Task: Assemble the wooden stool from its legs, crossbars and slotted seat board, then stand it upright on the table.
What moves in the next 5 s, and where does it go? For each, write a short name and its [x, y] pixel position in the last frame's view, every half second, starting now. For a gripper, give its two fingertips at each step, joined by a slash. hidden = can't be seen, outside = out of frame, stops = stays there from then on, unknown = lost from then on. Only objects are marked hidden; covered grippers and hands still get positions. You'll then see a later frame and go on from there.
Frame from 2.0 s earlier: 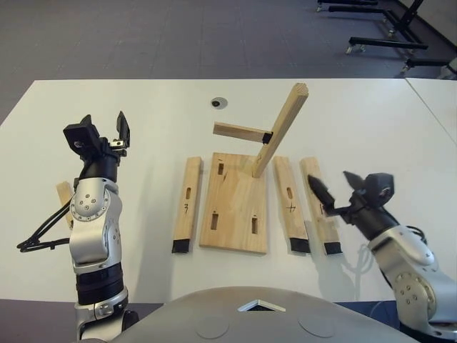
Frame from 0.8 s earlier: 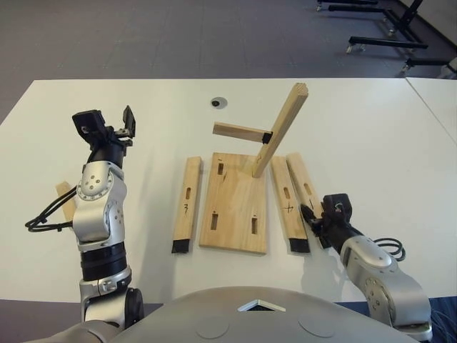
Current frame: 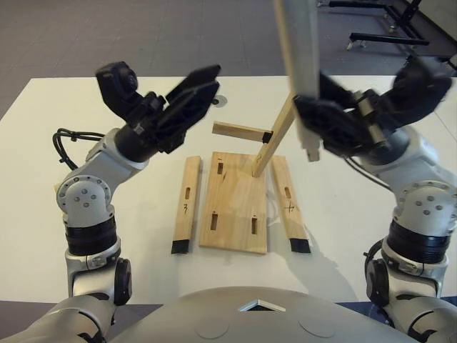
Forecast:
slotted wooden seat board: [236, 202] [236, 202] [236, 202] [236, 202] [236, 202] [236, 202] [236, 202] [239, 206] [245, 216] [251, 227] [252, 236]
wooden leg marked 1: [301, 57] [222, 79] [206, 83] [206, 84] [194, 93] [172, 107] [172, 124] [183, 139] [185, 149] [188, 159] [189, 168]
wooden leg marked 2: [280, 129] [281, 129] [281, 129] [281, 129] [282, 129] [282, 129] [282, 129] [284, 132] [288, 140] [292, 149] [293, 157]
short wooden crossbar: [242, 133] hidden hidden hidden hidden [243, 132] [243, 132] [245, 136] [247, 147] [250, 157] [250, 166]
left gripper: [219, 66]/[218, 84] [244, 87]/[245, 110] [249, 91]/[251, 113] [250, 91]/[252, 109] [230, 97]/[235, 113] [198, 106]/[205, 123] [194, 119]/[201, 136] [205, 133]/[210, 151] [209, 145]/[212, 163] [213, 157]/[213, 175] [215, 168]/[213, 187]
right gripper: [293, 99]/[308, 70] [245, 138]/[258, 112] [235, 146]/[247, 120] [233, 145]/[246, 121] [278, 102]/[294, 85] [352, 29]/[375, 24] [365, 0]/[391, 0] [346, 0]/[372, 0] [341, 0]/[366, 0] [336, 0]/[359, 0] [323, 32]/[341, 19]

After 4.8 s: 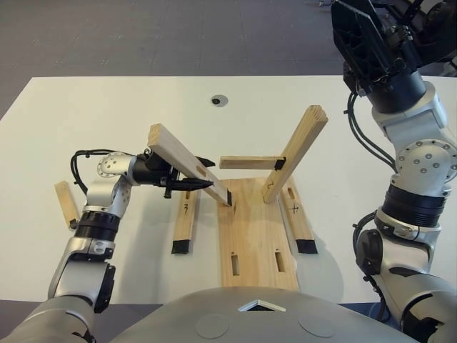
wooden leg marked 1: [190, 165] [188, 170] [190, 169] [192, 167] [198, 164] [201, 163] [203, 162] [204, 161] stops
wooden leg marked 2: [294, 154] [291, 161] stops
short wooden crossbar: [252, 163] [248, 170] [248, 170] [248, 170] [247, 172] [246, 172] stops
left gripper: [216, 164]/[214, 183] [214, 171]/[213, 191] [215, 169]/[215, 189] [216, 168]/[217, 187] [221, 165]/[221, 184] [223, 165]/[224, 185] [225, 165]/[225, 184] stops
right gripper: [333, 0]/[355, 0] [311, 69]/[323, 44] [297, 87]/[307, 67] [284, 86]/[298, 61] [281, 90]/[296, 63] [278, 91]/[294, 63] [276, 91]/[293, 64] [277, 90]/[293, 63] [277, 89]/[294, 62] stops

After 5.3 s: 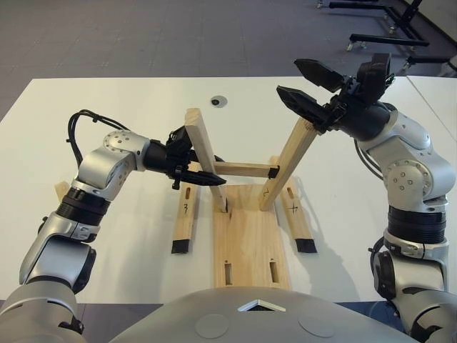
wooden leg marked 1: [206, 159] [219, 161] [221, 162] [223, 162] [225, 163] [225, 164] [223, 165] [222, 167] stops
wooden leg marked 2: [289, 161] [306, 170] [308, 171] [310, 172] [312, 173] [312, 173] [311, 173] [309, 173] [308, 172] [307, 171] [305, 170]
short wooden crossbar: [245, 169] [259, 176] [261, 177] [263, 177] [265, 178] [265, 179] [263, 180] [261, 180] stops
left gripper: [225, 161]/[226, 182] [238, 166]/[238, 187] [240, 168]/[239, 188] [241, 168]/[241, 188] [243, 169]/[242, 189] [241, 173]/[241, 194] [236, 183]/[235, 204] [230, 192]/[230, 215] [222, 189]/[221, 215] [198, 158]/[202, 189] [172, 125]/[186, 155]
right gripper: [277, 87]/[294, 61] [266, 56]/[280, 6] [234, 138]/[222, 90] [238, 148]/[225, 106] [242, 159]/[228, 122] [244, 167]/[229, 133] [243, 170]/[228, 138] [242, 174]/[226, 142] [242, 162]/[229, 125] [280, 134]/[277, 94] [359, 131]/[367, 106]

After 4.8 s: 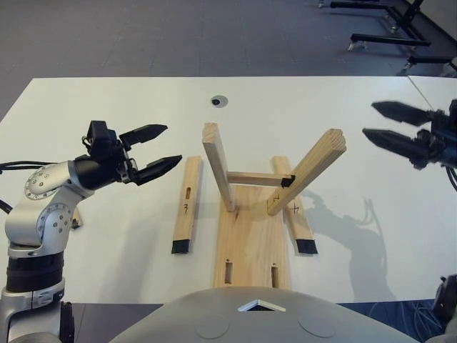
wooden leg marked 2: [306, 171] [304, 168] [301, 166] [299, 164] [299, 164] [302, 163] [302, 163] [301, 164] [304, 165] [308, 167] [309, 167]
left gripper: [168, 127]/[182, 156] [179, 123]/[191, 153] [191, 118]/[201, 150] [196, 114]/[204, 146] [190, 112]/[199, 140] [201, 116]/[207, 146] [180, 101]/[191, 131] [173, 36]/[199, 48] [194, 26]/[218, 33] [220, 69]/[227, 89] [192, 81]/[203, 97]
right gripper: [363, 130]/[371, 104] [354, 133]/[361, 108] [345, 136]/[350, 112] [334, 139]/[337, 115] [321, 144]/[321, 116] [320, 145]/[321, 119] [339, 130]/[344, 104] [331, 80]/[342, 42] [308, 66]/[319, 23] [293, 87]/[301, 47] [307, 81]/[320, 51]

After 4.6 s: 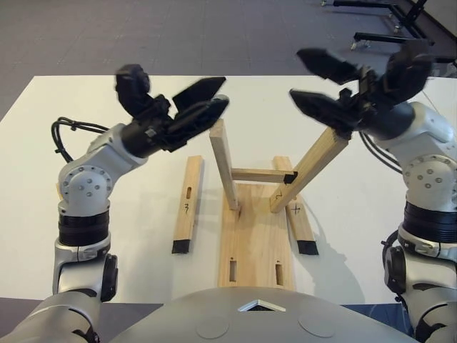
short wooden crossbar: [69, 205] [69, 205] [69, 205] [69, 205] hidden [69, 205] [77, 203] [87, 174] [142, 130] [210, 85] [277, 39]
left gripper: [226, 78]/[228, 100] [184, 81]/[197, 96] [142, 85]/[166, 91] [101, 98]/[134, 97] [65, 150]/[102, 143] [53, 205]/[90, 196] [76, 215]/[93, 208] [85, 191]/[98, 186] [130, 148]/[143, 150] [185, 101]/[197, 113] [240, 54]/[251, 75]
right gripper: [290, 91]/[297, 52] [311, 78]/[326, 50] [332, 64]/[355, 48] [348, 58]/[378, 52] [343, 81]/[379, 78] [338, 100]/[375, 98] [337, 99]/[373, 97] [337, 89]/[373, 86] [329, 62]/[359, 59] [319, 31]/[342, 30] [308, 0]/[325, 0]

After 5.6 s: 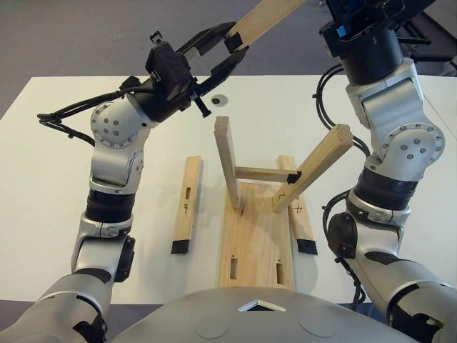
slotted wooden seat board: [256, 239] [256, 239] [255, 234] [252, 229] [249, 223] [241, 214] stops
wooden leg marked 1: [228, 161] [228, 161] [227, 156] [226, 149] [223, 142] [216, 134] stops
wooden leg marked 2: [313, 167] [313, 167] [310, 163] [307, 157] [302, 151] [291, 142] stops
wooden leg marked 4: [296, 204] [296, 204] [297, 204] [297, 204] [298, 204] [299, 205] [298, 205] [299, 204] [302, 205] [305, 207] [306, 207]
short wooden crossbar: [266, 175] [266, 175] [265, 170] [263, 164] [260, 157] [251, 149] stops
short wooden crossbar: [268, 14] hidden hidden hidden [292, 173] [299, 150] [316, 165] [319, 172] [320, 175] [324, 170] [327, 165]
left gripper: [236, 23]/[248, 47] [193, 23]/[214, 51] [199, 63]/[217, 90] [217, 112]/[229, 138] [230, 149]/[237, 173] [222, 134]/[232, 158] [181, 106]/[201, 129] [130, 68]/[159, 84] [102, 49]/[136, 60] [97, 47]/[131, 58] [95, 47]/[129, 58]
right gripper: [321, 0]/[339, 0] outside outside outside [277, 166]/[276, 158] [290, 138]/[290, 129] [313, 144]/[319, 139] [320, 148]/[329, 147] [323, 151]/[332, 150] [329, 146]/[338, 145] [331, 141]/[341, 139]

